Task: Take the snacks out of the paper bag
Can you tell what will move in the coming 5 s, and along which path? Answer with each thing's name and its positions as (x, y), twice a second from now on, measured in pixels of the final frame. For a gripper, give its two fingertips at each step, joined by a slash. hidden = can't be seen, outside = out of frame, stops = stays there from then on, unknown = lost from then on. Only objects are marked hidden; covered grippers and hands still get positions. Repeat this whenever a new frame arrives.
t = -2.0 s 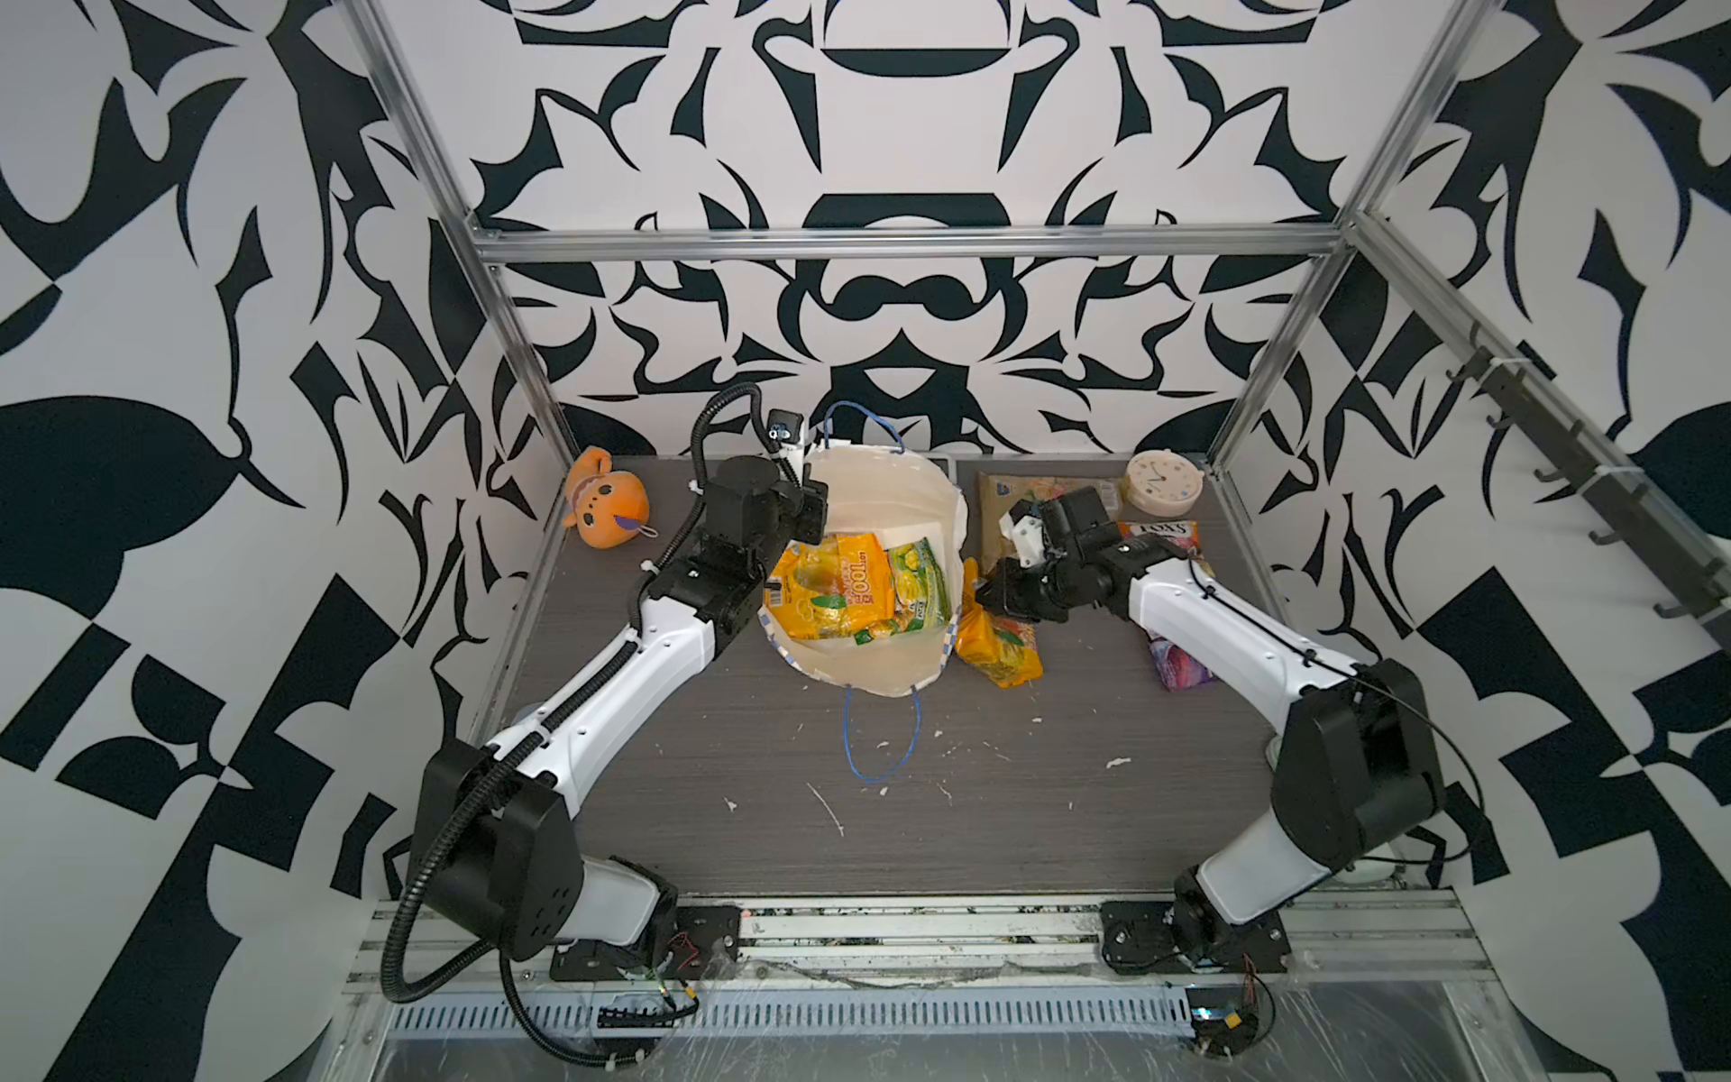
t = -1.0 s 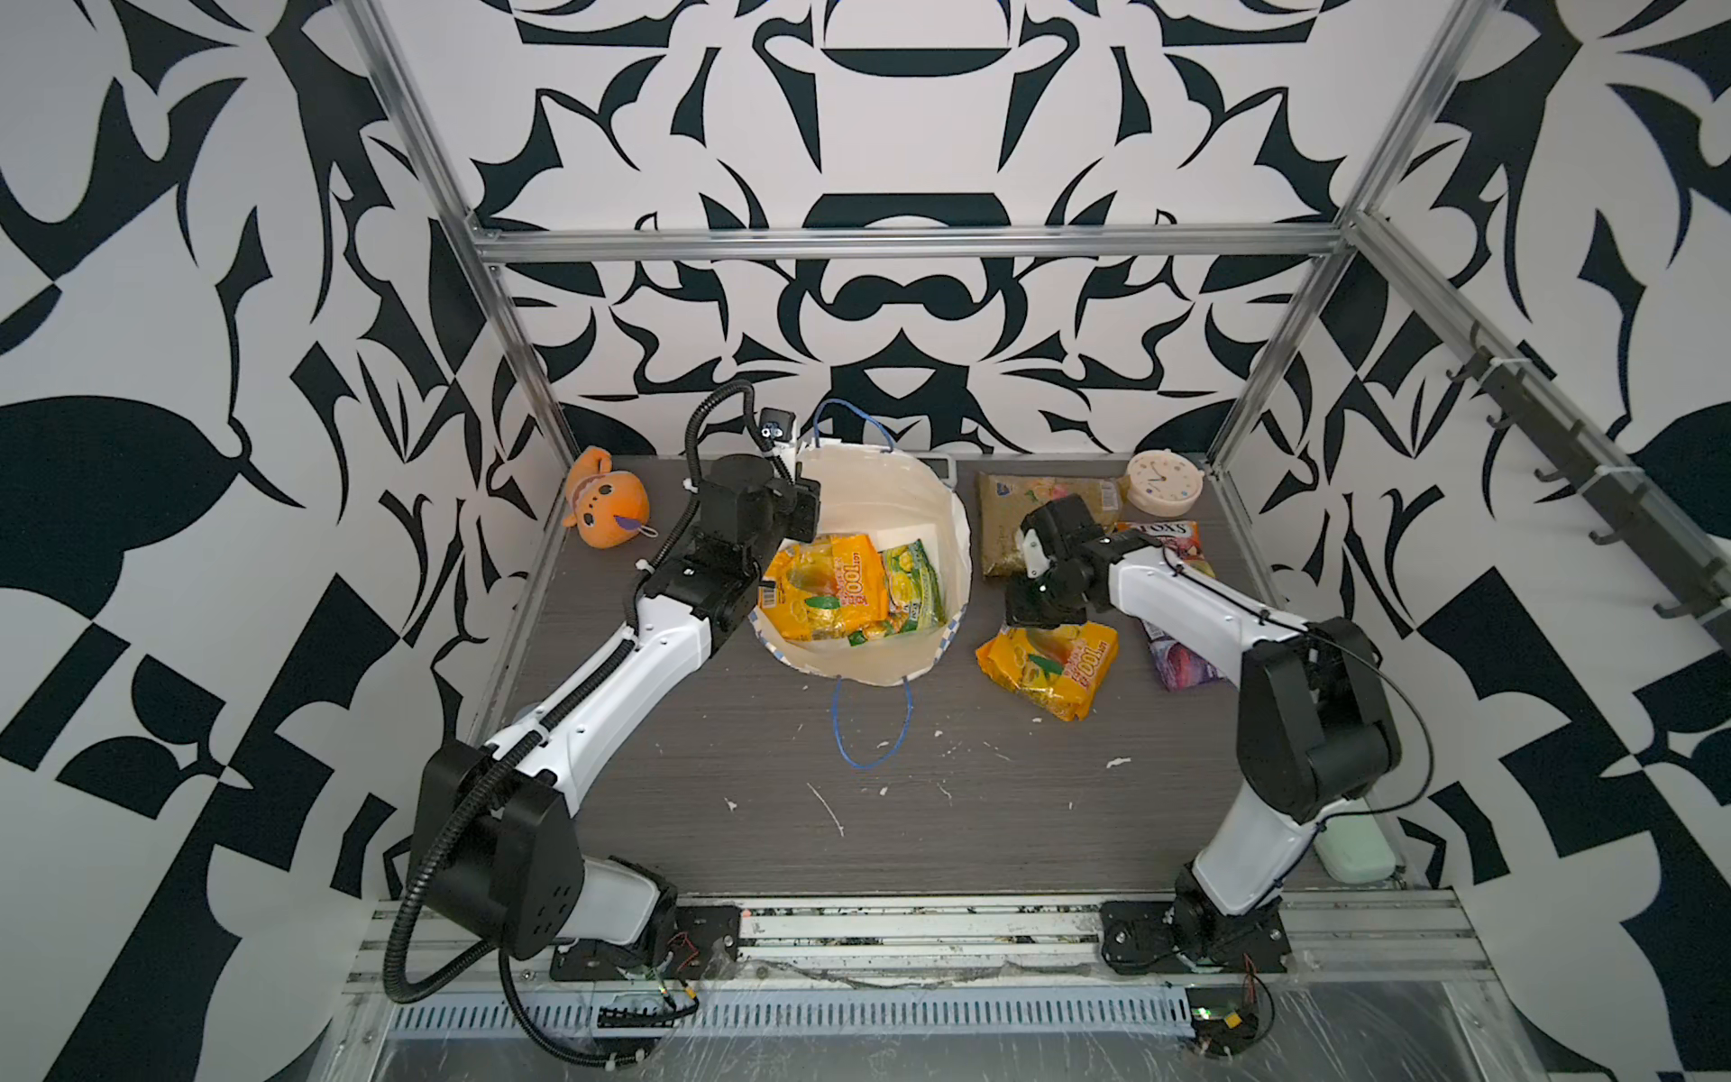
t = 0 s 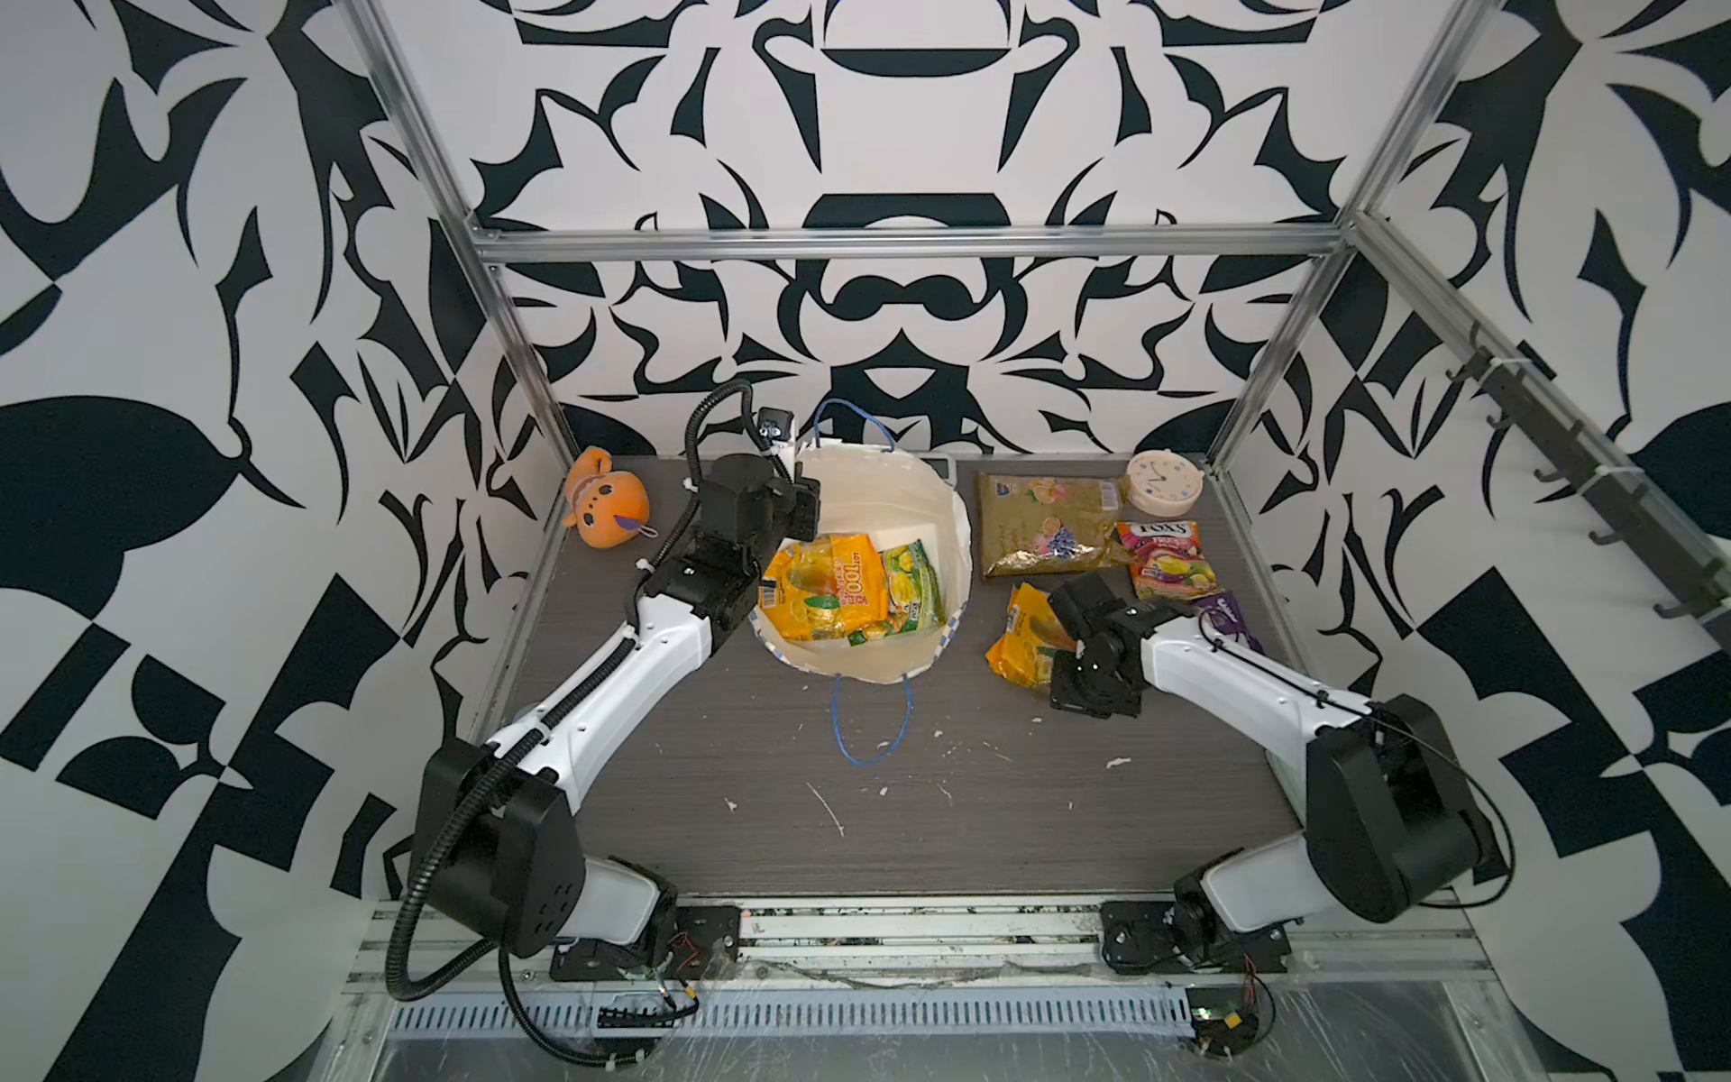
checkered paper bag with blue handles: (860, 563) (860, 563) (860, 563) (863, 563) (864, 566) (871, 584) (878, 601) (894, 609) (913, 611) (927, 621) (923, 629)
yellow snack packet: (1044, 641) (1058, 626) (1060, 622) (1075, 624) stops
yellow snack packet: (825, 587) (825, 587) (825, 587) (825, 587) (827, 588) (835, 594) (844, 600) (854, 601) (864, 599) (882, 594) (882, 604)
robot's left gripper: (797, 466)/(798, 466) (796, 466)/(798, 466) (797, 466)/(798, 466) (799, 468)/(801, 468) (806, 470)/(807, 470) (825, 487)/(827, 488) (831, 499)/(832, 500) (846, 515)/(847, 516) stops
robot's right gripper: (1079, 705)/(1080, 706) (1080, 661)/(1081, 661) (993, 653)/(995, 653) (1019, 636)/(1020, 637) (1005, 589)/(1006, 589) (909, 549)/(910, 549) (858, 612)/(859, 612) (884, 587)/(922, 581) (872, 588)/(919, 585) (891, 581)/(954, 576) (890, 581)/(955, 576)

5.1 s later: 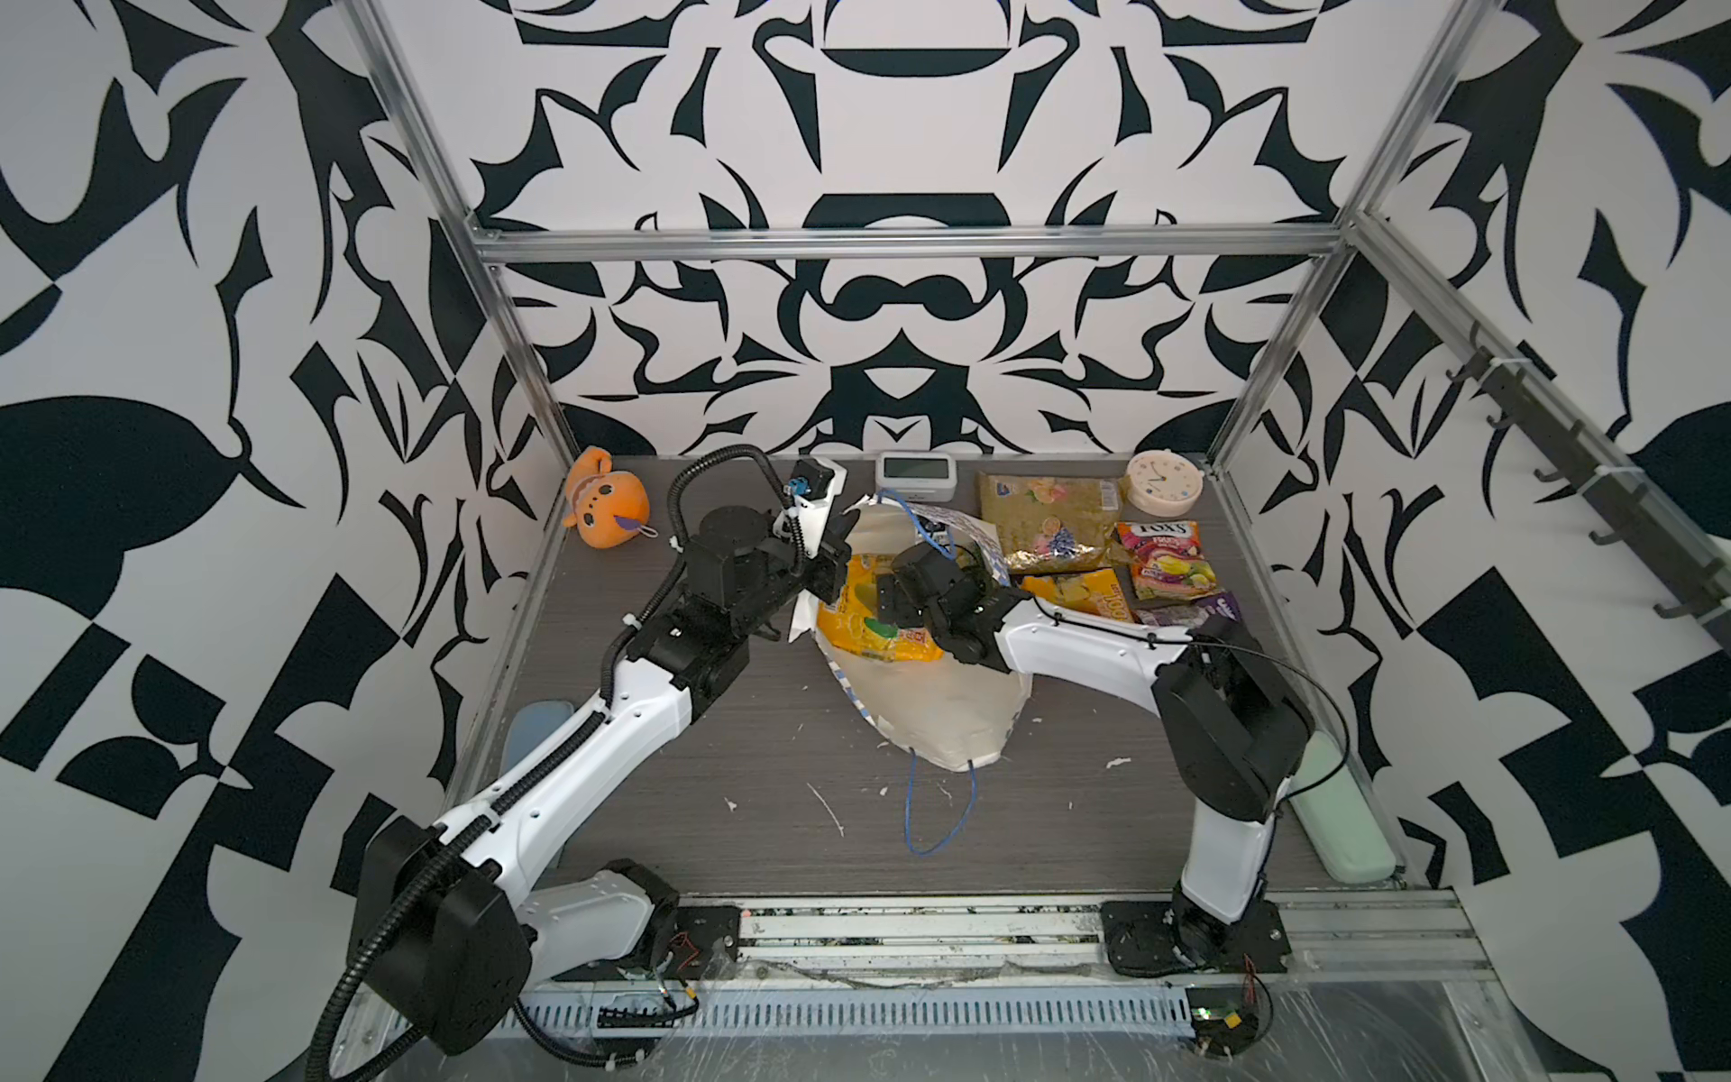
checkered paper bag with blue handles: (922, 630) (907, 613) (897, 602) (894, 599) (891, 596) (884, 594) (874, 592) (870, 585) (860, 576) (845, 566) (831, 556)
yellow snack packet: (882, 606) (865, 603) (854, 600) (852, 599) (850, 598) (850, 594) (852, 587) (867, 589) (912, 593) (976, 600) (1040, 606)
green Fox's candy packet: hidden hidden (899, 581) (895, 579) (891, 577) hidden hidden hidden hidden hidden (838, 571)
robot's left gripper: (856, 512)/(857, 513) (852, 511)/(853, 512) (848, 506)/(849, 507) (848, 506)/(849, 507) (841, 498)/(843, 499) (829, 490)/(831, 490) (817, 486)/(818, 487) (805, 467)/(807, 467) (791, 458)/(792, 459) (754, 456)/(756, 456) (745, 451)/(746, 452)
robot's right gripper: (891, 582)/(956, 576) (864, 583)/(908, 581) (826, 588)/(853, 585) (831, 591)/(839, 590) (828, 592)/(830, 592) (831, 581)/(832, 580) (854, 575)/(856, 574) (878, 571)/(880, 570) (899, 575)/(900, 574) (987, 501)/(989, 500) (1082, 536)/(1084, 536)

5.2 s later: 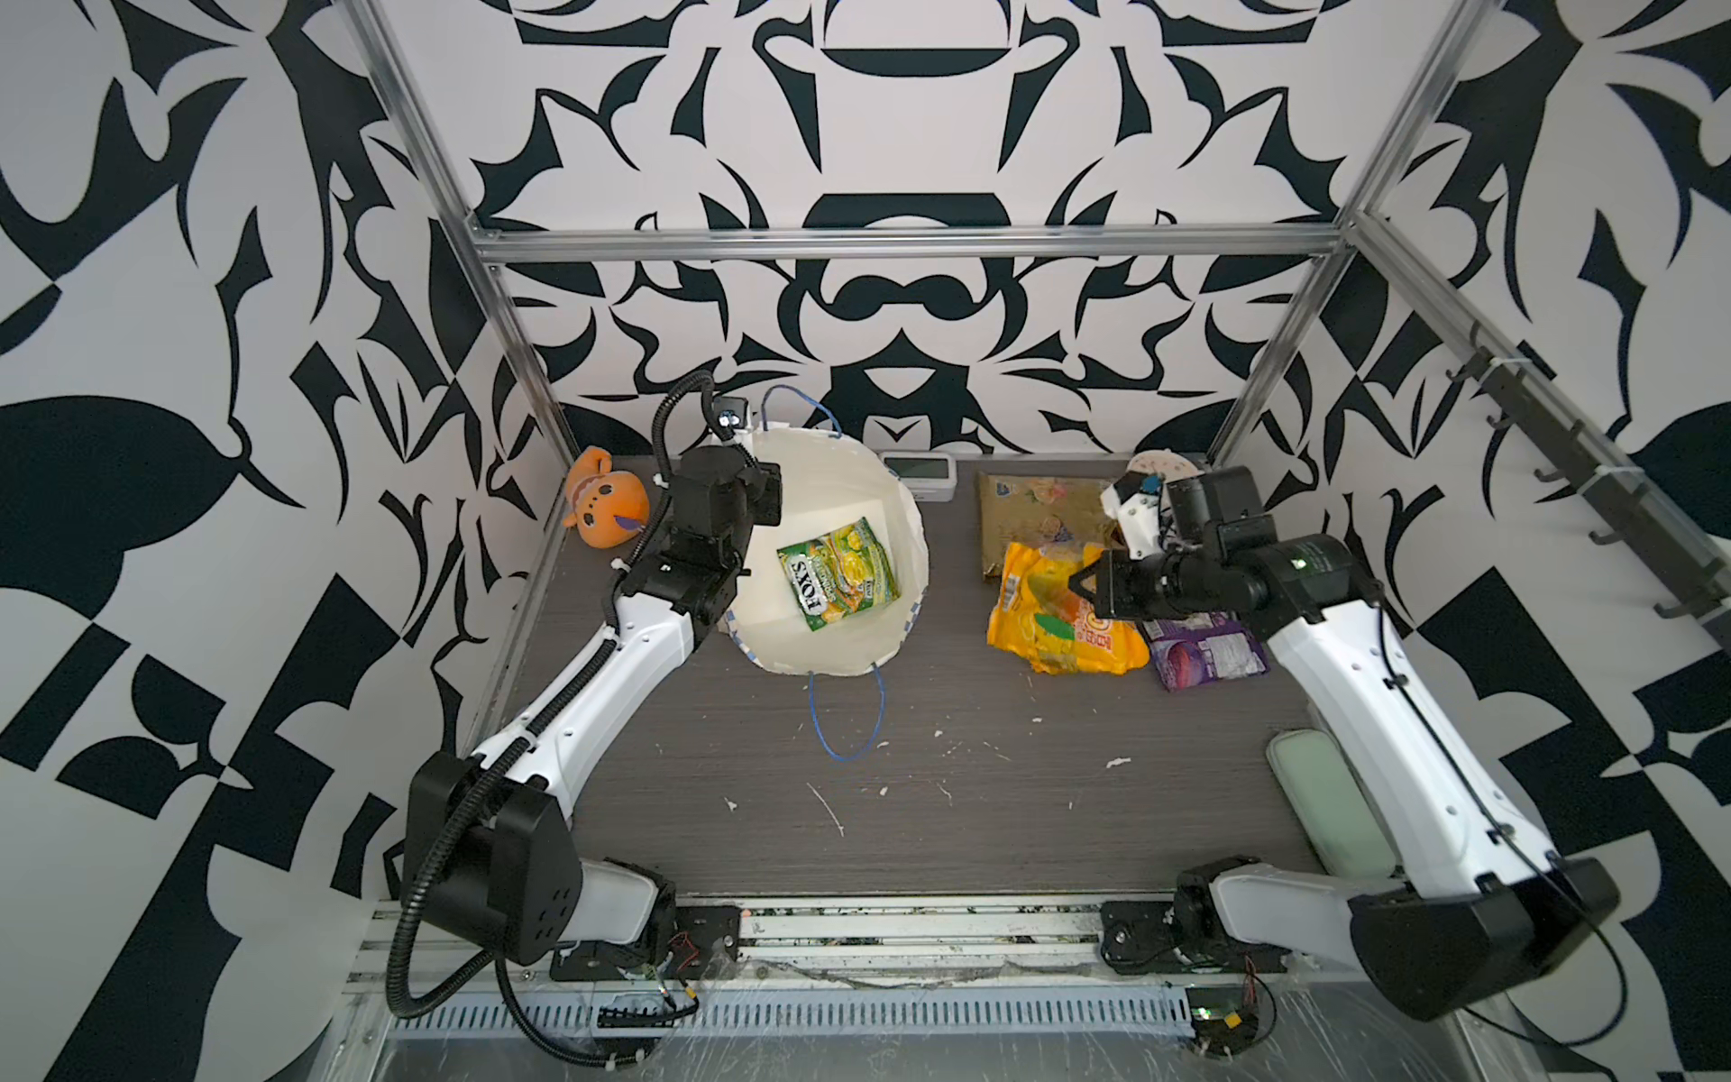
checkered paper bag with blue handles: (825, 552) (826, 553) (828, 554) (828, 553) (828, 552) (828, 552) (828, 550) (828, 549) (834, 562) (844, 578) (855, 586)
yellow snack packet: (1066, 609) (1078, 666) (1086, 710) (1079, 705) (1071, 700) (1081, 712) (1102, 719) stops
robot's left gripper: (745, 451)/(746, 452) (746, 450)/(748, 450) (749, 450)/(751, 450) (751, 450)/(753, 450) (754, 449)/(756, 449) (755, 449)/(757, 449) (758, 450)/(759, 450) (758, 450)/(759, 450) (767, 451)/(768, 451) (781, 464)/(782, 464) (791, 470)/(792, 470)
robot's right gripper: (1075, 591)/(1078, 591) (1068, 653)/(1070, 653) (1092, 690)/(1094, 690) (1106, 693)/(1108, 693) (1075, 679)/(1079, 679) (1083, 692)/(1097, 692) (1119, 675)/(1153, 673) (1039, 642)/(1065, 636) (989, 621)/(1010, 615) (823, 627)/(829, 622) (833, 575)/(844, 569)

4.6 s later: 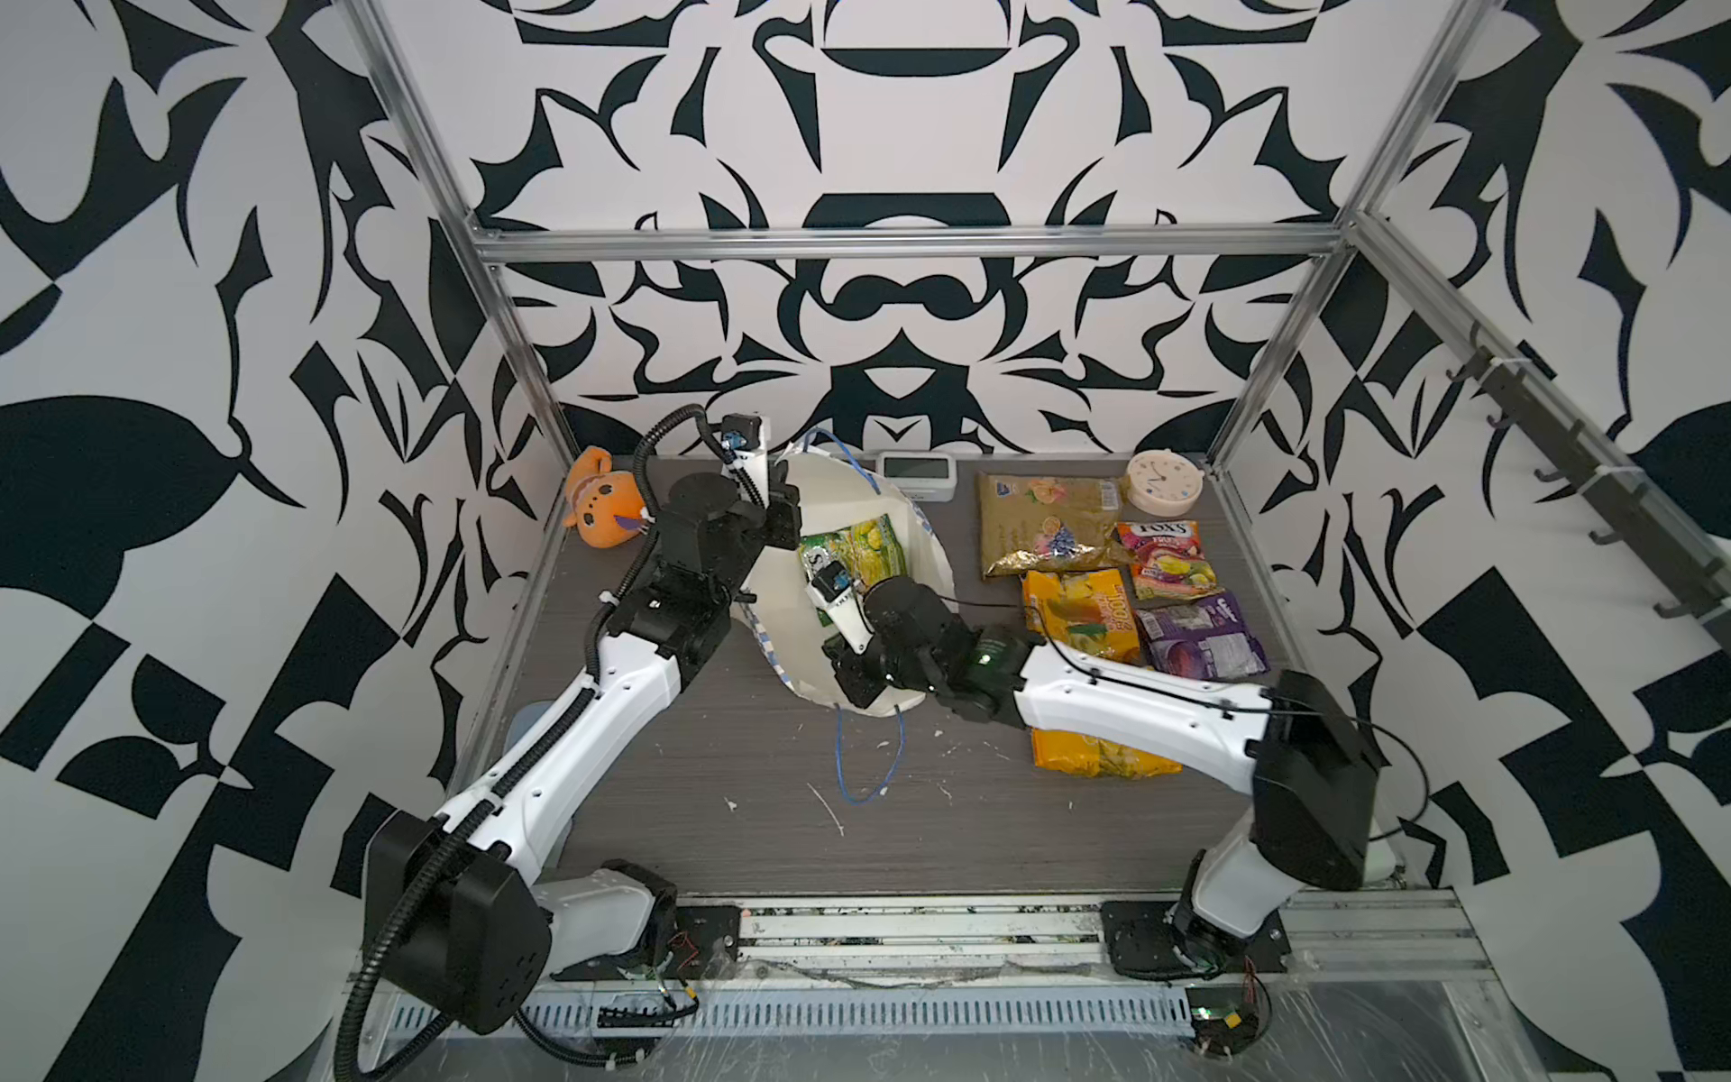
checkered paper bag with blue handles: (847, 582) (857, 587) (865, 581) (873, 575) (881, 573) (887, 581) (889, 580) (889, 568) (881, 565) (888, 572) (892, 573)
robot's left gripper: (783, 465)/(784, 465) (794, 472)/(795, 472) (803, 477)/(804, 477) (815, 483)/(817, 483) stops
robot's right gripper: (825, 645)/(828, 642) (842, 558)/(863, 548) (871, 559)/(913, 547) (866, 556)/(906, 551) (835, 570)/(862, 566) (852, 548)/(894, 541) (868, 547)/(928, 536) (850, 546)/(900, 543) (827, 553)/(851, 551) (841, 543)/(879, 538) (862, 537)/(913, 532)

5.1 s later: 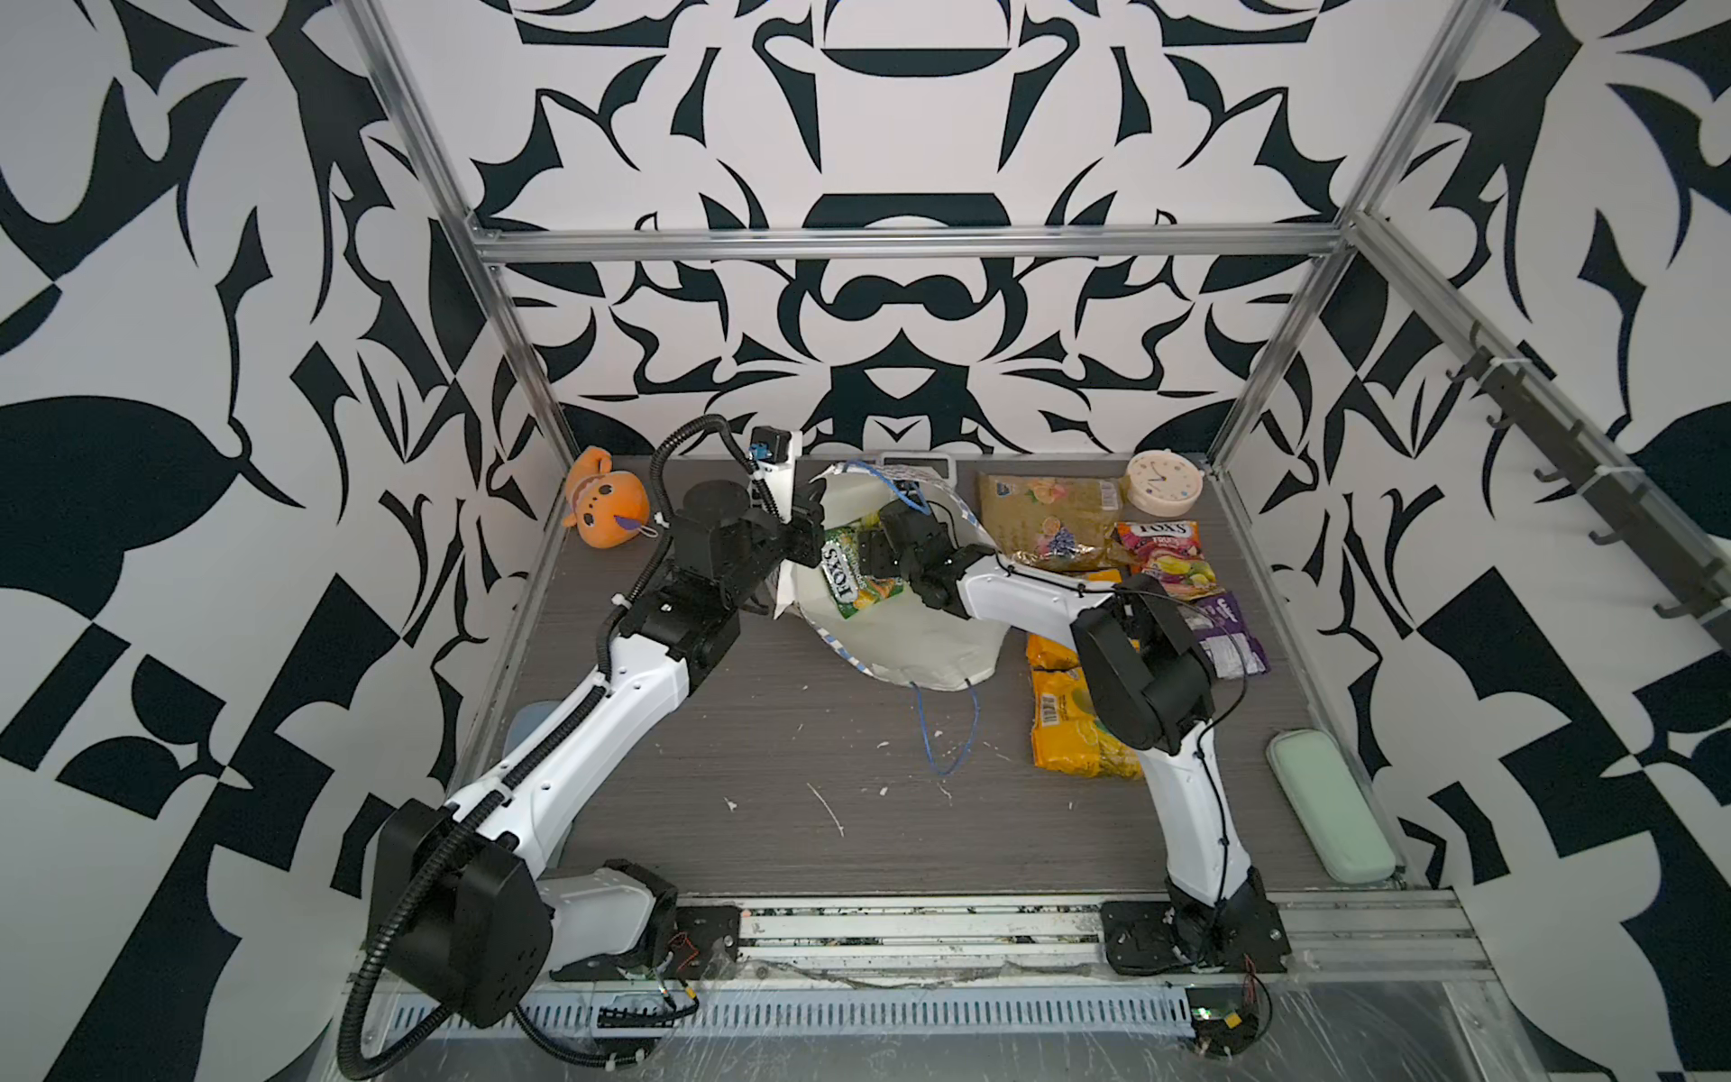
checkered paper bag with blue handles: (893, 573) (901, 565) (901, 565) (906, 560) (906, 563) (884, 555) (865, 546) (841, 529) (816, 513) (771, 503) (757, 506)
green Fox's candy packet: (865, 563) (852, 552) (844, 557) (841, 549) (838, 549) (830, 546) (822, 552) (849, 525) (876, 498) (920, 457) (957, 481)
robot's left gripper: (823, 483)/(824, 483) (823, 488)/(824, 488) (823, 491)/(824, 491) (827, 488)/(828, 488) (826, 487)/(827, 487) (812, 468)/(813, 468) (793, 469)/(794, 469) (790, 451)/(791, 451) (754, 455)/(755, 455) (686, 471)/(687, 470) (669, 487)/(669, 486)
robot's right gripper: (866, 538)/(919, 534) (857, 542)/(902, 546) (859, 555)/(875, 557) (859, 550)/(864, 551) (858, 551)/(862, 552) (843, 547)/(849, 547) (852, 553)/(858, 551) (869, 536)/(874, 534) (903, 511)/(908, 509) (961, 462)/(968, 462) (992, 490)/(999, 490)

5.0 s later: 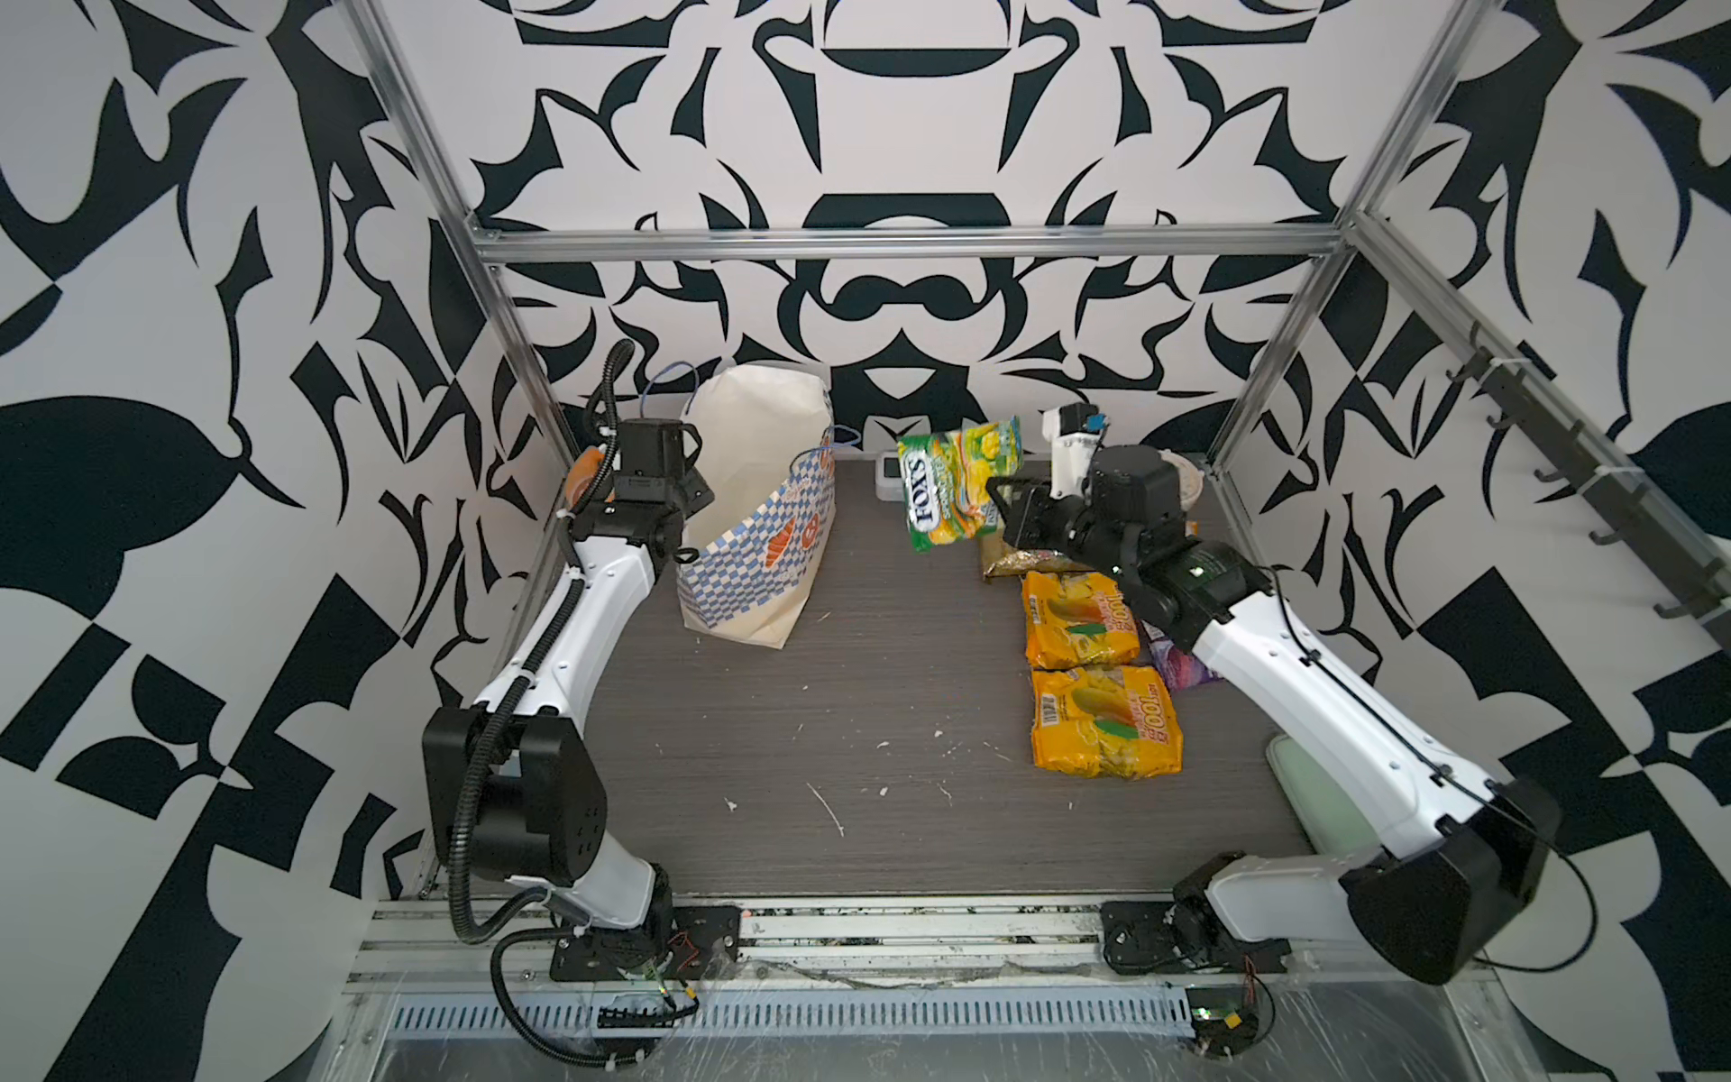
checkered paper bag with blue handles: (757, 506) (776, 519) (770, 519) (770, 523) (790, 534) (790, 528) (789, 527) (787, 527) (787, 527) (794, 527) (803, 527)
green Fox's candy packet: (957, 481) (952, 595) (955, 609) stops
robot's left gripper: (669, 487)/(669, 486) (683, 496)/(684, 495) (678, 510)/(679, 509) (667, 524)/(668, 523) (686, 524)/(686, 523) (677, 540)/(697, 502) (677, 505)/(716, 465) (527, 497)/(561, 461) (657, 580)/(673, 556) (701, 590)/(717, 567) (695, 604)/(713, 578)
robot's right gripper: (992, 490)/(998, 490) (979, 588)/(984, 590) (984, 609)/(990, 611) (983, 612)/(989, 614) (983, 607)/(1003, 613) (979, 596)/(999, 602) (981, 571)/(1002, 577) (1004, 531)/(1051, 536) (1035, 536)/(1082, 543) (1035, 533)/(1085, 540) (1048, 532)/(1110, 541)

